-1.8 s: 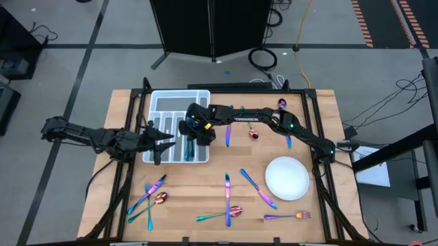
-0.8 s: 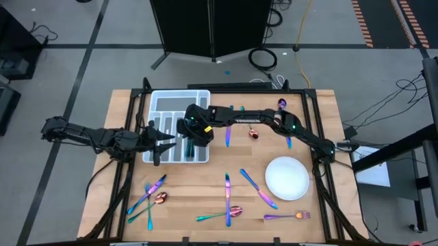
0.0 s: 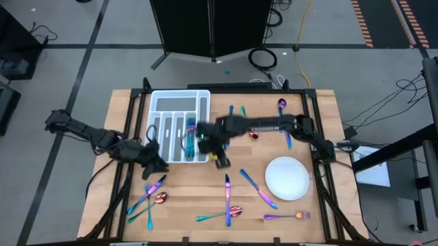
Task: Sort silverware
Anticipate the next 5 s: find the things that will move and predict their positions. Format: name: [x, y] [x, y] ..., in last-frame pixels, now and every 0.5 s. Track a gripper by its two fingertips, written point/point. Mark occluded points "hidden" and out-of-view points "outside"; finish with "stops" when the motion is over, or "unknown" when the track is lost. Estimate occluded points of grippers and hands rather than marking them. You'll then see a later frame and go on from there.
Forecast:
iridescent fork: [149, 206] [149, 206] [149, 206] [149, 206] [149, 205] [150, 204] [150, 196] [150, 189] [152, 191] [161, 201] [171, 187]
iridescent knife: [147, 194] [147, 194] [147, 194] [147, 194] [147, 195] [146, 194] [144, 188] [142, 182] [145, 184] [145, 195] [151, 204]
large green-handled spoon: [149, 207] [149, 207] [149, 207] [149, 207] [149, 207] [150, 207] [156, 207] [163, 206] stops
robot's left gripper: [169, 167]/[169, 172] [157, 194]/[154, 200] [149, 202]/[143, 207] [151, 200]/[145, 204] [150, 198]/[145, 201] [148, 197]/[147, 197] [147, 190]/[147, 190] [145, 177]/[145, 177] [147, 181]/[147, 181] [159, 195]/[159, 195] [174, 189]/[174, 189]
robot's right gripper: [212, 163]/[211, 158] [205, 190]/[203, 186] [209, 190]/[207, 186] [209, 190]/[206, 186] [209, 190]/[206, 186] [209, 190]/[206, 186] [209, 190]/[206, 186] [209, 190]/[206, 185] [209, 190]/[207, 185] [209, 190]/[207, 185] [210, 184]/[208, 179]

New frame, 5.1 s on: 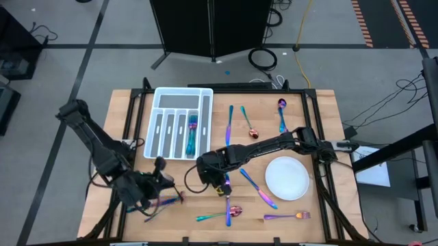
iridescent fork: [172, 182] [166, 171] [170, 162] [180, 141] [188, 126] [193, 120] [196, 119] [198, 118] [200, 116] [202, 108] [199, 109]
robot's left gripper: [175, 185]/[174, 185] [169, 172]/[169, 172] [169, 156]/[169, 156] [179, 134]/[178, 134] [187, 119]/[186, 119] [191, 114]/[191, 114] [195, 114]/[195, 114] [197, 112]/[197, 112] [200, 113]/[199, 114] [191, 115]/[189, 119] [173, 132]/[173, 140]
robot's right gripper: [211, 183]/[209, 179] [212, 177]/[211, 172] [204, 156]/[204, 151] [202, 132]/[203, 128] [202, 125]/[203, 122] [203, 122]/[204, 119] [203, 123]/[204, 118] [201, 125]/[202, 120] [202, 120]/[202, 120] [203, 110]/[203, 110] [195, 115]/[195, 115]

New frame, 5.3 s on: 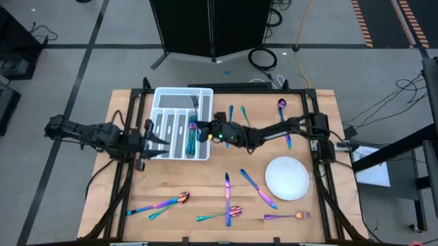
iridescent fork: [196, 117] [191, 127] [190, 131] [190, 133] stops
robot's left gripper: [170, 144]/[168, 152] [165, 147]/[163, 154] [165, 147]/[163, 154] [165, 146]/[163, 154] [165, 146]/[163, 154] [165, 146]/[163, 154] [168, 144]/[166, 151] [171, 135]/[173, 141] [175, 139]/[177, 144] stops
robot's right gripper: [196, 122]/[196, 122] [190, 129]/[190, 129] [190, 133]/[190, 133] [191, 135]/[191, 135] [190, 135]/[191, 134] [188, 131]/[191, 130] [210, 128]/[213, 125] [242, 117]/[245, 115] [228, 116]/[230, 114] [228, 123]/[231, 122] [227, 121]/[230, 120]

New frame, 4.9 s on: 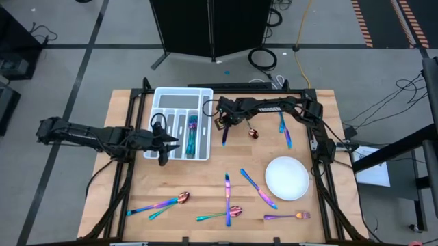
iridescent knife: [227, 125] [227, 124] [227, 124] [230, 125] [232, 125] [234, 125] stops
robot's right gripper: [227, 123]/[230, 122] [225, 120]/[228, 118] [225, 120]/[228, 118] [229, 122]/[232, 121] [232, 125]/[235, 124] [235, 125]/[235, 125] [233, 125]/[235, 124] [233, 125]/[235, 124] [234, 124]/[235, 124] [234, 123]/[234, 123] [247, 119]/[247, 119]

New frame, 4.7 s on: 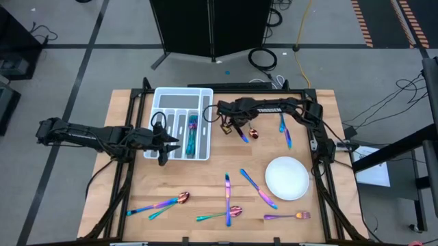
small green-handled spoon: [249, 123] [249, 123] [249, 123] [247, 122] [242, 120] [237, 119] [222, 121] [192, 130] [182, 131] [180, 135] [178, 137]
robot's left gripper: [179, 141]/[180, 146] [179, 141]/[180, 146] [179, 142]/[180, 148] [178, 142]/[180, 148] [178, 142]/[180, 148] [178, 142]/[180, 148] [179, 143]/[180, 149] [178, 153]/[178, 159] [170, 152]/[170, 158] stops
robot's right gripper: [238, 123]/[238, 123] [247, 119]/[247, 119] [245, 123]/[249, 120] [249, 126]/[254, 122] [251, 125]/[252, 125] [247, 116]/[247, 116] [220, 121]/[220, 121] [191, 125]/[191, 125] [180, 130]/[180, 130] stops

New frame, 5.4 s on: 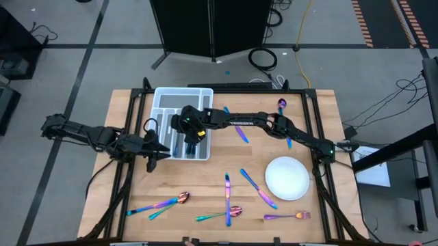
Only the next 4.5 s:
robot's left gripper: [170, 151]/[171, 156] [170, 151]/[171, 156] [170, 142]/[173, 146] [177, 134]/[181, 136] [178, 135]/[182, 137] [179, 132]/[183, 135] [177, 128]/[182, 131] [176, 130]/[181, 133] [178, 133]/[183, 136] [180, 135]/[182, 136]
robot's right gripper: [179, 131]/[178, 131] [178, 129]/[177, 128] [204, 127]/[203, 127] [229, 137]/[229, 137] [235, 136]/[235, 136] [240, 136]/[240, 136] stops

